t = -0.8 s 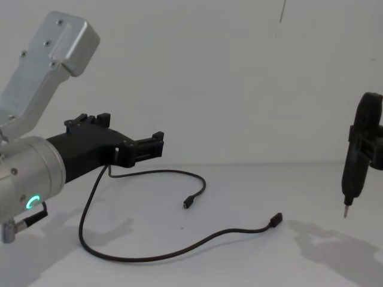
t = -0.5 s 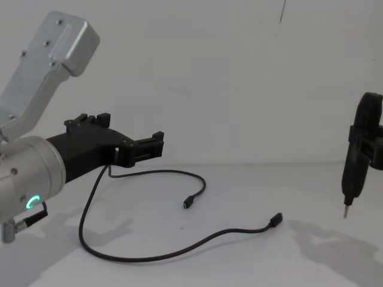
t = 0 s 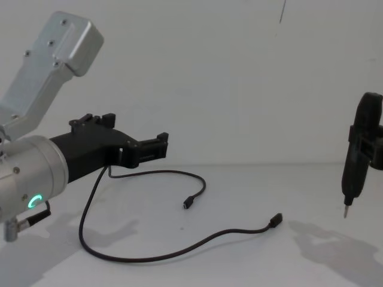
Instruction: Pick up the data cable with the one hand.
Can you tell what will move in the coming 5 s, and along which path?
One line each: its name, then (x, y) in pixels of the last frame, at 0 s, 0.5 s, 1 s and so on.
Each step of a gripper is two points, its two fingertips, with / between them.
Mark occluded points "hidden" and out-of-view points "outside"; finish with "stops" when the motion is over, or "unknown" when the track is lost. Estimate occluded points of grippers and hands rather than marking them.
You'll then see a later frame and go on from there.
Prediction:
black data cable: (166, 219) (166, 219) (166, 219) (166, 219) (166, 219) (166, 219) (166, 219) (169, 221) (171, 219) (171, 214) (169, 212)
left gripper: (164, 138)/(110, 119) (191, 150)/(142, 128) (225, 176)/(180, 152) (253, 210)/(211, 182) (261, 239)/(224, 210) (262, 247)/(227, 218) (259, 247)/(234, 225) (251, 242)/(241, 232) (245, 230)/(242, 226) (241, 215)/(239, 211) (235, 209)/(233, 204)

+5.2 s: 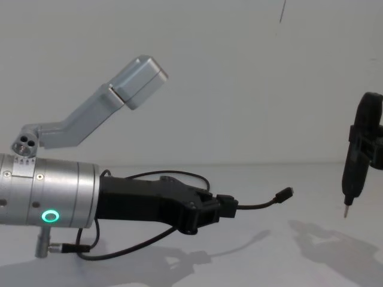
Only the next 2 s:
black tester pen: (361, 148) (348, 141) (332, 134) (327, 123) (320, 117)
right gripper: (359, 138)/(352, 133) (346, 129)/(340, 124) (329, 120)/(324, 117) (326, 109)/(321, 106) (318, 102)/(314, 99)

